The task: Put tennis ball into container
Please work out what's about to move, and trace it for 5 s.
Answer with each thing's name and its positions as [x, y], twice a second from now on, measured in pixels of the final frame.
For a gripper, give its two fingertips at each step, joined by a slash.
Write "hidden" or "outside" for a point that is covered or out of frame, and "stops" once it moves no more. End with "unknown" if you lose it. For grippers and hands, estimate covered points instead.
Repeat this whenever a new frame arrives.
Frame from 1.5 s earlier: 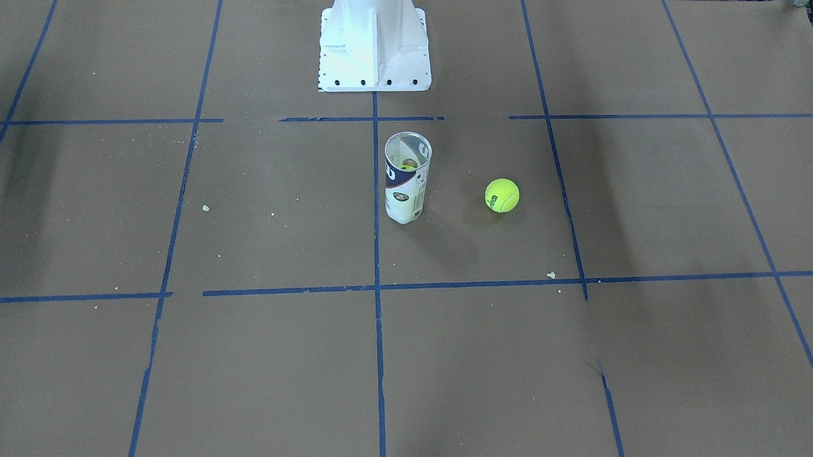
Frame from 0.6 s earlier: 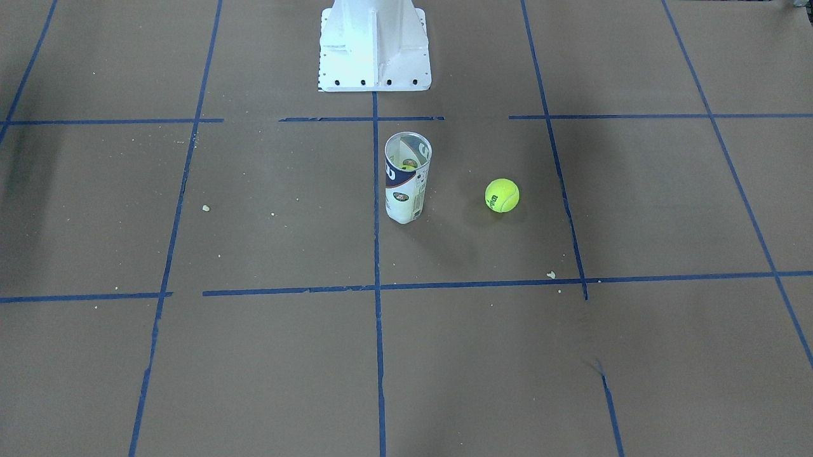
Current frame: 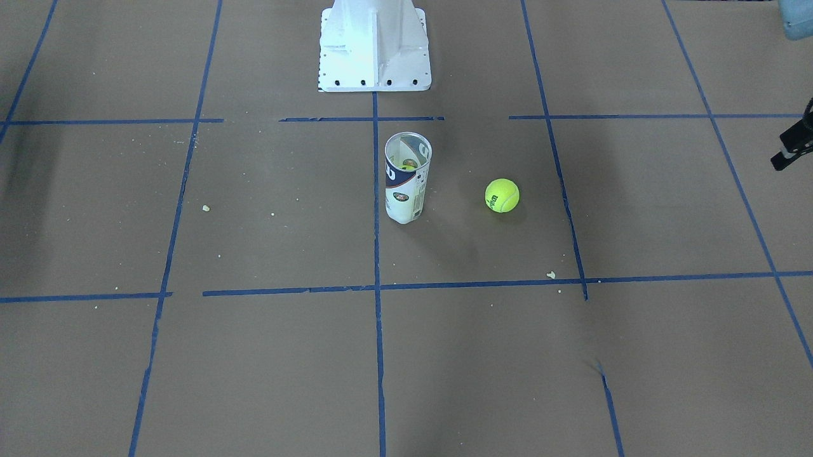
yellow tennis ball: [502, 196] [502, 196] [502, 196] [502, 196] [502, 196] [502, 196] [502, 196] [502, 196] [508, 186] [534, 147] [533, 122]
robot's left gripper: outside/[778, 164] [755, 182]/[702, 187] [672, 188]/[624, 193] [586, 185]/[542, 188] [548, 196]/[507, 199] [534, 193]/[493, 195] [528, 191]/[488, 193] [524, 194]/[485, 196] [516, 197]/[488, 198] [549, 166]/[519, 168] [562, 113]/[526, 117]

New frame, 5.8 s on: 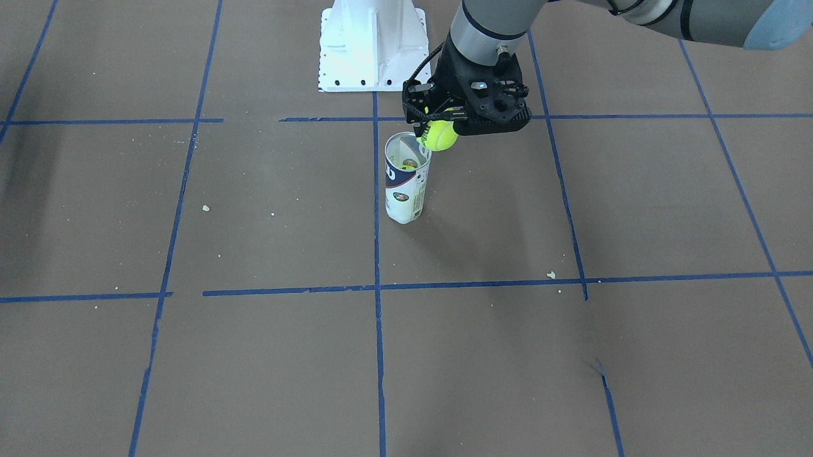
yellow tennis ball: [438, 131] [427, 142] [415, 153] [406, 161] stops
robot's left gripper: [451, 132]/[416, 135] [433, 138]/[399, 140] [436, 133]/[391, 135] [443, 131]/[392, 133] [524, 143]/[471, 145] [674, 174]/[617, 172] outside/[758, 184] outside outside outside outside

